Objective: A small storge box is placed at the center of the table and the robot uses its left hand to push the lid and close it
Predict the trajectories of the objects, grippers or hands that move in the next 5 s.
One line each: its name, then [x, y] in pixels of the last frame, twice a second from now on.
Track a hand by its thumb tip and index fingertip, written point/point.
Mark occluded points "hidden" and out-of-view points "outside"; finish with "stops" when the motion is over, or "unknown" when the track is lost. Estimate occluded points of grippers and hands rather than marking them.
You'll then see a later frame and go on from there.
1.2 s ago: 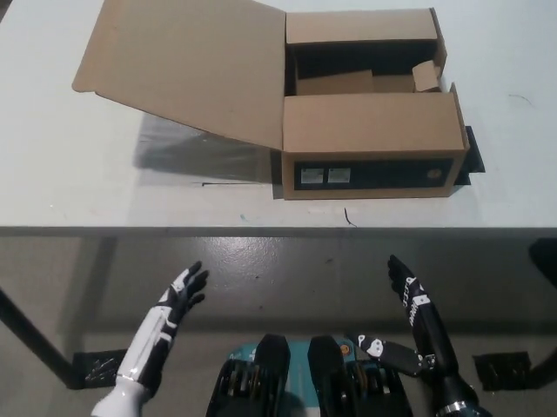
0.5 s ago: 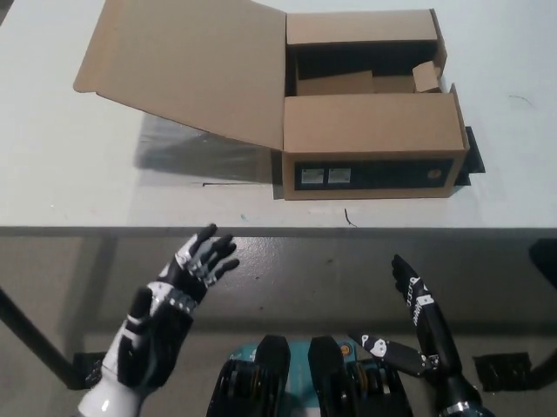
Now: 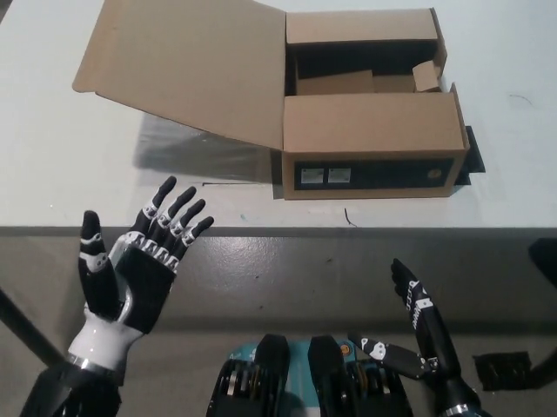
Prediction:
brown cardboard box lid: [190, 63] [190, 63] [190, 63] [190, 63] [190, 63] [195, 54] [270, 48] [348, 55] [382, 73] stops
left robot hand: [91, 212]/[172, 178] [84, 197]/[171, 173] [84, 184]/[166, 167] [83, 167]/[164, 152] [97, 135]/[176, 127] [127, 94]/[195, 101] [198, 36]/[256, 41] [307, 8]/[347, 20] [387, 33]/[413, 61] [355, 66]/[391, 79] [248, 193]/[303, 163]
right robot hand: [349, 336]/[395, 259] [350, 335]/[397, 258] [350, 335]/[397, 258] [350, 335]/[397, 258] [348, 334]/[396, 256] [347, 332]/[395, 254] [347, 329]/[394, 251] [345, 328]/[391, 248] stops

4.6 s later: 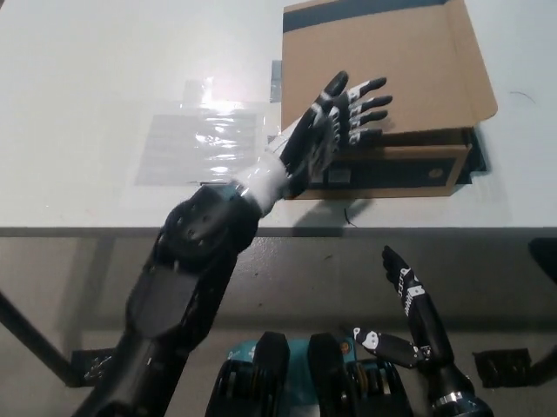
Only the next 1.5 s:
left robot hand: [345, 73]/[386, 81] [224, 223]/[283, 183] [177, 311]/[213, 265] [157, 311]/[188, 258]
right robot hand: [341, 328]/[386, 247] [343, 328]/[388, 248] [344, 331]/[388, 250] [339, 339]/[382, 259]

